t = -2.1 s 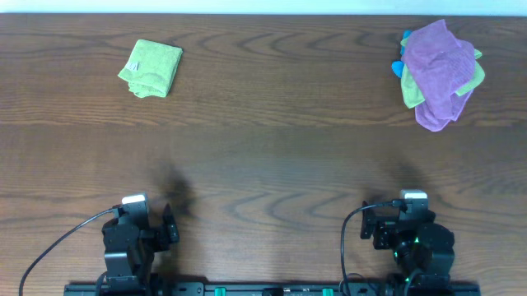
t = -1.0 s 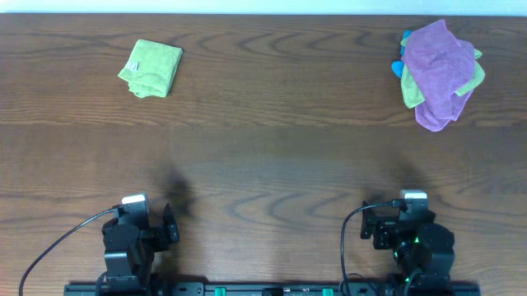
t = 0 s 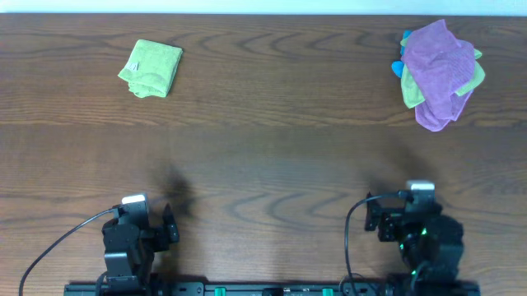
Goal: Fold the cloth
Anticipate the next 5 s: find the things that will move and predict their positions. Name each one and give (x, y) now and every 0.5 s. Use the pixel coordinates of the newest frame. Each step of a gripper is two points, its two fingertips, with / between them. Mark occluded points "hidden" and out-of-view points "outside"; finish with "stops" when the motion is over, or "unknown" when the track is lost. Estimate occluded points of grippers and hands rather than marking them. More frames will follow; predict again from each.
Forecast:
purple cloth: (439, 67) (439, 67) (439, 67) (439, 67) (439, 67) (440, 67) (440, 68) (372, 106) (275, 166) (276, 179) (276, 145)
robot's right gripper: (369, 195)/(412, 194) (401, 121)/(447, 129) (447, 58)/(489, 73) (437, 59)/(475, 72) (431, 60)/(459, 70) (440, 64)/(440, 64) (440, 54)/(440, 54) (374, 75)/(374, 75) (272, 136)/(272, 136) (273, 152)/(273, 152) (279, 58)/(297, 45)

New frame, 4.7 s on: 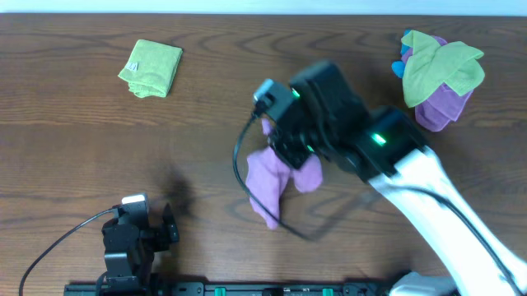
purple cloth: (279, 173) (273, 126) (271, 107) stops
robot's left gripper: (126, 212)/(167, 207) (126, 212)/(167, 207) (128, 207)/(169, 201) (144, 193)/(183, 187) (177, 158)/(209, 146) (200, 149)/(224, 130) (217, 150)/(236, 130) (236, 144)/(242, 137) (239, 141)/(239, 140) stops
robot's right gripper: (269, 135)/(269, 135) (310, 48)/(348, 29) (323, 70)/(361, 59) (331, 101)/(357, 102) (318, 135)/(336, 139) (316, 138)/(333, 146) (315, 136)/(330, 145) (314, 136)/(329, 145) (311, 139)/(328, 147) (303, 142)/(324, 150) (299, 138)/(319, 148)

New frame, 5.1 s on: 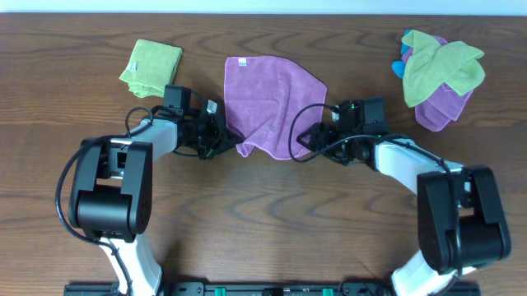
purple cloth: (273, 107) (273, 107) (276, 118) (274, 136) (274, 149) (274, 160) (272, 150) (269, 115) (267, 75) (274, 82) (281, 90)
robot's left gripper: (241, 141)/(242, 141) (243, 141)/(243, 141) (235, 147)/(235, 146) (233, 165)/(233, 165) (230, 179)/(231, 179) (227, 203)/(227, 202) (232, 192)/(232, 192) (236, 106)/(236, 106) (228, 27)/(228, 27) (230, 21)/(230, 21) (229, 100)/(230, 99)
robot's right gripper: (298, 139)/(315, 148) (302, 147)/(302, 147) (328, 140)/(328, 140) (328, 164)/(328, 164) (330, 184)/(330, 184) (333, 195)/(333, 195) (328, 198)/(328, 198) (332, 98)/(332, 98) (336, 39)/(336, 39) (348, 35)/(348, 35) (339, 91)/(339, 91)

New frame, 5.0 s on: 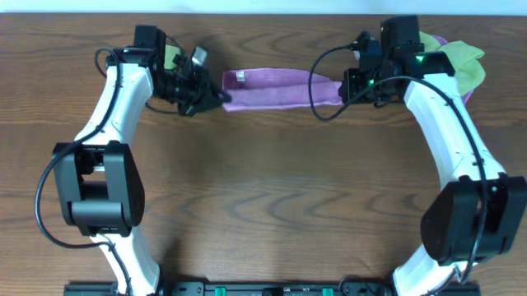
purple cloth: (281, 90) (274, 110) (273, 134) (272, 142) (271, 131) (270, 122) (271, 115) stops
robot's left gripper: (229, 100)/(230, 99) (224, 137)/(224, 137) (230, 178)/(231, 178) (229, 188)/(230, 188) (228, 157)/(229, 157) (224, 124)/(225, 123) (221, 103)/(222, 103) (222, 104)/(222, 104) (216, 106)/(223, 101) (208, 105)/(209, 104) (244, 97)/(245, 97)
robot's right gripper: (339, 91)/(339, 91) (328, 141)/(328, 141) (328, 168)/(328, 168) (331, 182)/(331, 182) (328, 141)/(328, 141) (323, 117)/(323, 117) (320, 96)/(320, 96) (320, 103)/(320, 103) (313, 100)/(333, 97) (316, 101)/(349, 98) (342, 91)/(370, 99)

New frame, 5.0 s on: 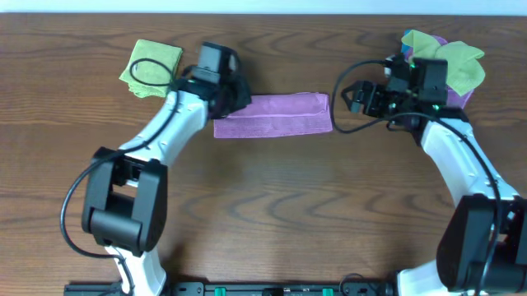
purple cloth: (272, 116) (272, 116) (272, 116) (272, 118) (272, 118) (272, 118) (271, 117) (270, 115) (263, 113) (252, 113) (248, 114)
robot's left gripper: (244, 97)/(245, 97) (236, 110)/(237, 110) (236, 111)/(236, 111) (235, 113)/(235, 113) (235, 113)/(236, 113) (235, 113)/(236, 113) (236, 113)/(236, 113) (237, 114)/(237, 114) (237, 114)/(238, 114) (237, 116)/(237, 116) (222, 98)/(223, 98)
robot's right gripper: (342, 91)/(370, 99) (320, 106)/(339, 117) (308, 117)/(327, 129) (329, 116)/(347, 130) (323, 122)/(342, 134) (314, 117)/(333, 128) (316, 117)/(323, 121) (314, 106)/(314, 106) (303, 94)/(303, 94) (268, 92)/(268, 92) (265, 95)/(265, 95)

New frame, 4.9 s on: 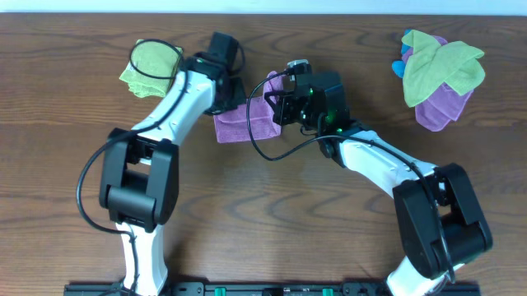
robot's left gripper: (230, 103)/(230, 103) (194, 85)/(195, 84) (191, 82)/(191, 81) (189, 79)/(189, 78) (173, 75)/(181, 71) (172, 76)/(187, 66) (192, 92)/(204, 83) (213, 133)/(224, 124) (217, 141)/(233, 127) (222, 142)/(242, 125) (226, 136)/(246, 120)
robot's right gripper: (265, 95)/(265, 95) (250, 101)/(250, 101) (233, 106)/(233, 106) (226, 115)/(234, 112) (216, 126)/(232, 119) (265, 106)/(298, 95) (322, 141)/(357, 129) (345, 189)/(380, 182) stops

